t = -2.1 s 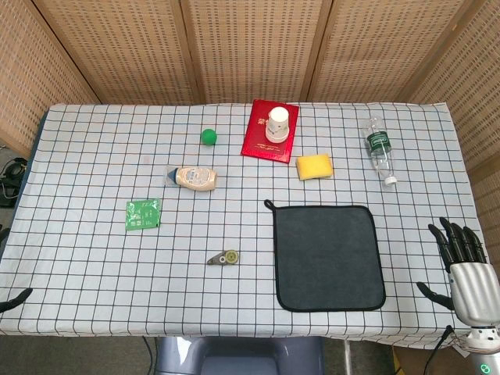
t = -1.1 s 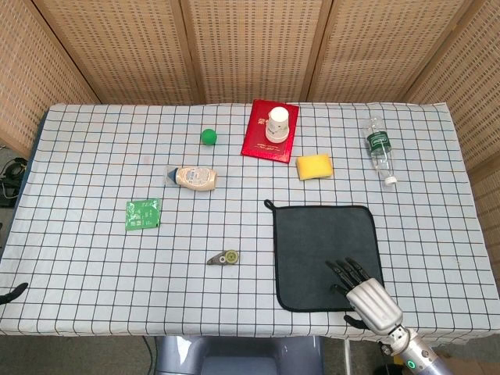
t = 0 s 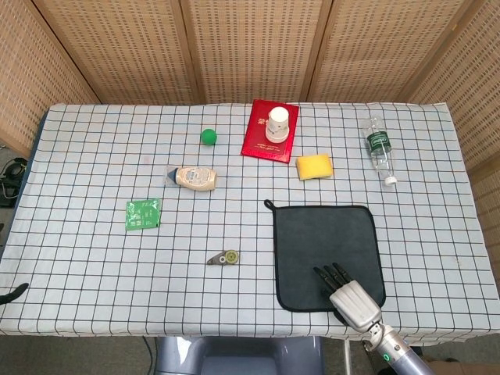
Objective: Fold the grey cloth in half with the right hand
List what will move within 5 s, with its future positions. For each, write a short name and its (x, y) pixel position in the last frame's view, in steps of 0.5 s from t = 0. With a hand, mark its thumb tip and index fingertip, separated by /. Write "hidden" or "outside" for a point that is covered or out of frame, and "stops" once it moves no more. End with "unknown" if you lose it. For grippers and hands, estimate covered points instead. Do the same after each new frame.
grey cloth with yellow underside: (328, 258) (328, 257) (327, 255) (326, 248) (326, 240) (326, 235) (325, 232) stops
right robot hand: (334, 312)/(322, 291) (333, 306)/(323, 290) (330, 297)/(323, 282) (327, 275)/(321, 260) (323, 248)/(319, 232) (321, 232)/(317, 216) (320, 225)/(316, 209) (323, 217)/(319, 202) (324, 214)/(320, 198) (324, 218)/(319, 191) (325, 224)/(317, 186)

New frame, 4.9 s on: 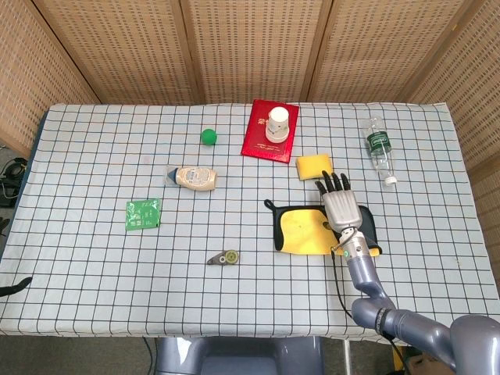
right robot hand: (323, 223)/(316, 182) (334, 233)/(328, 205) (359, 263)/(351, 236) (359, 257)/(351, 237) (356, 252)/(348, 235) (353, 236)/(350, 222) (358, 220)/(358, 203) (368, 215)/(369, 197) (370, 220)/(370, 189) (373, 222)/(376, 178) (387, 244)/(394, 190)

